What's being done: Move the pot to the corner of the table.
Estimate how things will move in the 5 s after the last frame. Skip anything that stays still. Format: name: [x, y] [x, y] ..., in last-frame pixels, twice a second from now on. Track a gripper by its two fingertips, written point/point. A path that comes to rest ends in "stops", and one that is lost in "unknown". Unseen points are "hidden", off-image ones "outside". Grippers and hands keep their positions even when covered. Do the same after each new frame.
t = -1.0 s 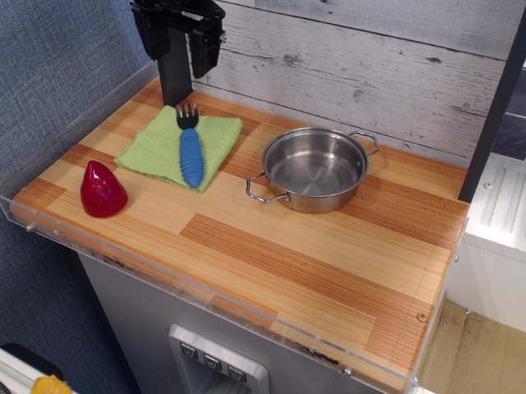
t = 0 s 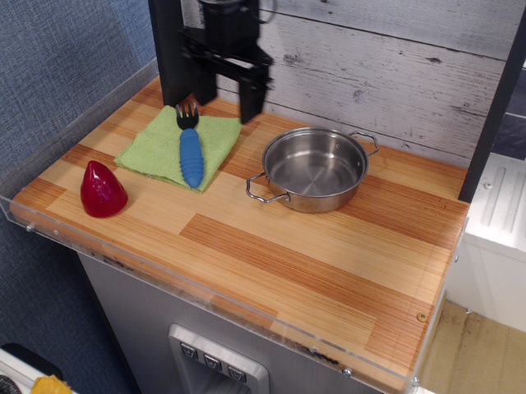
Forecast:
steel pot: [315, 169] [315, 169] [315, 169] [317, 171] [317, 173] [312, 164] [302, 160] [300, 190] [308, 231] [315, 247] [322, 263]
black robot gripper: [205, 102]/[247, 121] [241, 124]/[281, 146] [253, 148]/[290, 170] [265, 157]/[287, 171] [270, 158]/[282, 165] [267, 145]/[275, 151] [257, 137]/[266, 144] [260, 162]/[268, 170] [272, 197]/[279, 206] [280, 211]/[288, 220] [288, 224]/[296, 235]

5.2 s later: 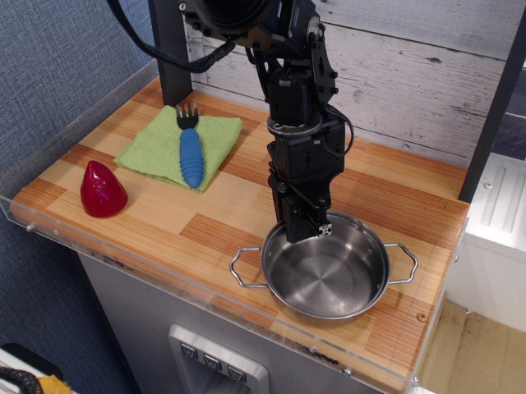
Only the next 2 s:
black robot gripper: [291, 230]/[299, 240] [276, 214]/[301, 241] [262, 164]/[300, 199] [209, 138]/[258, 168] [154, 130]/[218, 156]

